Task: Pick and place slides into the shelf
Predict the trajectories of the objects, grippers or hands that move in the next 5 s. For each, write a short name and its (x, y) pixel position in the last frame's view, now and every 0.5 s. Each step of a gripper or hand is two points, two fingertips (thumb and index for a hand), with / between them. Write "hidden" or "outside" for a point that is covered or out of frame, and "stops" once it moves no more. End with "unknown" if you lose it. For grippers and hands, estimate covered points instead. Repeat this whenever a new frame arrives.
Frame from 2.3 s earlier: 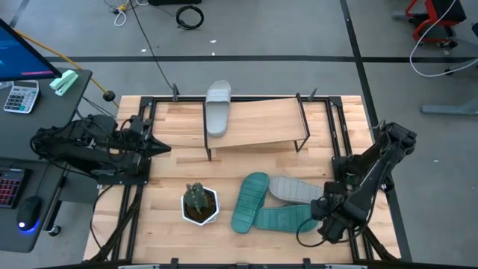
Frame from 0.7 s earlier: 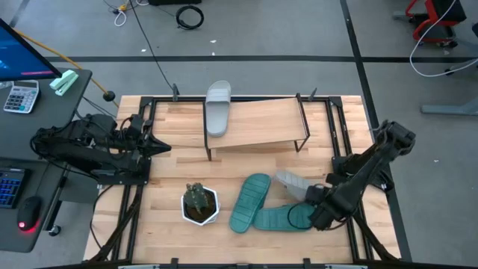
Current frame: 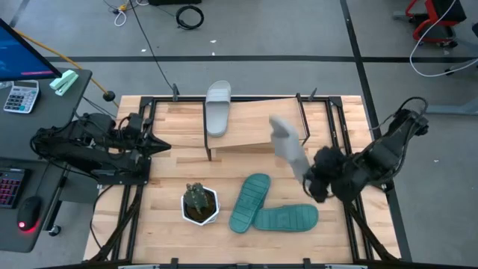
light grey slide: (290, 149) (274, 115) (263, 96) (255, 92) (247, 93) (238, 93) (239, 96) (239, 98) (240, 101) (243, 107) (243, 110)
robot's left gripper: (172, 147)/(172, 148) (172, 144)/(172, 145) (174, 142)/(174, 143) (185, 146)/(185, 147) stops
robot's right gripper: (304, 174)/(305, 171) (276, 146)/(278, 144) (266, 124)/(268, 123) (257, 110)/(257, 111) (247, 109)/(247, 110) (241, 107)/(242, 108) (242, 114)/(243, 115) (242, 118)/(243, 118) (244, 120)/(245, 121) (244, 122)/(247, 123) (245, 128)/(248, 129)

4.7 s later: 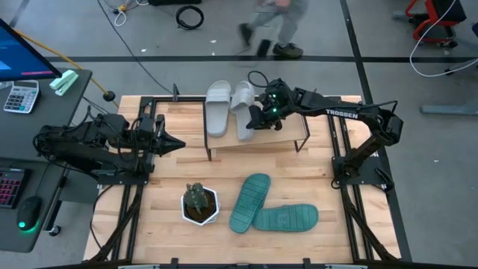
light grey slide: (244, 110) (242, 110) (243, 112) (246, 108) (246, 100) (237, 93) (238, 98) (240, 102) (242, 106) (245, 111) (247, 115)
robot's right gripper: (246, 127)/(249, 129) (244, 127)/(246, 127) (245, 129)/(246, 129) (248, 128)/(249, 129) (248, 116)/(249, 117) (237, 109)/(238, 109) (239, 112)/(239, 113) (242, 117)/(242, 119) (243, 121)/(245, 124) (244, 123)/(248, 127) (244, 131)/(250, 136)

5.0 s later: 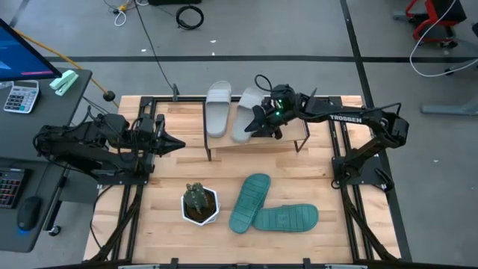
light grey slide: (247, 115) (247, 115) (247, 115) (247, 115) (247, 115) (247, 115) (247, 115) (248, 115) (240, 111) (240, 109) (241, 107)
hand on the right: outside outside outside outside (293, 249)/(300, 232) (281, 259)/(288, 242) (277, 259)/(284, 242) (274, 257)/(282, 241) (269, 250)/(277, 235) (270, 249)/(278, 233) (272, 248)/(280, 232)
robot's left gripper: (186, 144)/(186, 145) (186, 144)/(186, 145) (186, 144)/(186, 145) (193, 132)/(193, 133) (207, 103)/(209, 105) (203, 104)/(208, 108) (203, 108)/(207, 113) stops
robot's right gripper: (244, 131)/(250, 136) (249, 110)/(253, 115) (263, 75)/(267, 78) (259, 72)/(264, 73) (262, 79)/(267, 79) (253, 89)/(256, 88) (251, 91)/(255, 90) (248, 93)/(249, 92) (241, 85)/(241, 85) (247, 86)/(247, 86) (248, 78)/(248, 78)

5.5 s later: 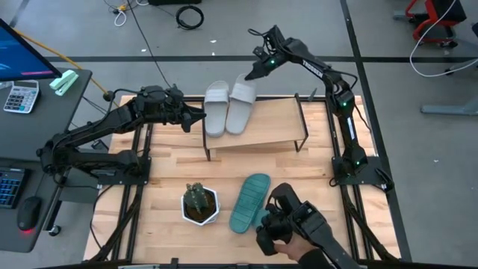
hand on the right: (273, 247)/(281, 230) (270, 251)/(277, 235) (264, 256)/(272, 239) (263, 257)/(271, 239) (259, 253)/(268, 237) (258, 258)/(267, 243) outside outside outside outside outside
robot's left gripper: (203, 110)/(207, 114) (203, 110)/(207, 114) (203, 110)/(207, 114) (203, 110)/(207, 114) (202, 107)/(206, 111) (208, 100)/(213, 103) (199, 70)/(204, 73) (207, 79)/(213, 80) (204, 81)/(211, 83) (210, 83)/(217, 84) (211, 85)/(218, 87)
robot's right gripper: (245, 79)/(245, 79) (243, 84)/(244, 84) (238, 85)/(240, 83) (237, 84)/(240, 81) (234, 76)/(237, 72) (232, 73)/(233, 71) (236, 79)/(237, 77) (249, 96)/(249, 92) (248, 100)/(248, 95) (246, 105)/(246, 101) (244, 106)/(244, 102)

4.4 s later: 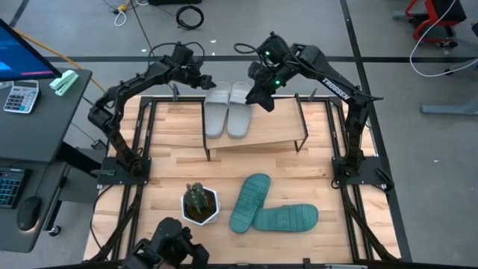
robot's left gripper: (209, 84)/(216, 85) (211, 84)/(218, 85) (215, 84)/(220, 86) (217, 85)/(217, 85) (214, 86)/(215, 87) (213, 85)/(213, 85) (214, 89)/(214, 89) (214, 89)/(215, 89) (210, 84)/(212, 84) (200, 71)/(204, 72) (198, 80)/(201, 82)
robot's right gripper: (246, 104)/(246, 100) (244, 106)/(244, 102) (243, 105)/(243, 101) (242, 103)/(242, 99) (242, 103)/(242, 99) (242, 103)/(242, 99) (242, 103)/(242, 98) (244, 99)/(244, 94) (249, 87)/(250, 83) (266, 102)/(268, 98) (281, 122)/(283, 119)

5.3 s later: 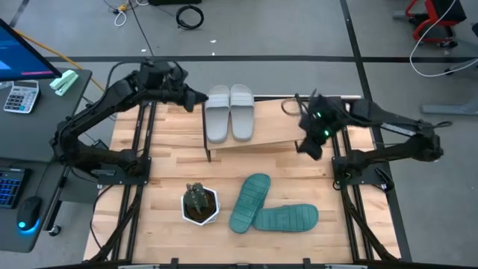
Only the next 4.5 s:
robot's left gripper: (206, 96)/(209, 98) (212, 130)/(214, 133) (187, 142)/(189, 144) (175, 144)/(176, 145) (181, 145)/(182, 145) stops
robot's right gripper: (297, 152)/(298, 148) (315, 182)/(316, 179) (316, 195)/(318, 193) (318, 200)/(320, 197) (313, 203)/(314, 201) (313, 204)/(317, 199) (308, 208)/(316, 202) (303, 211)/(309, 208) (303, 210)/(305, 208) (305, 219)/(306, 218)

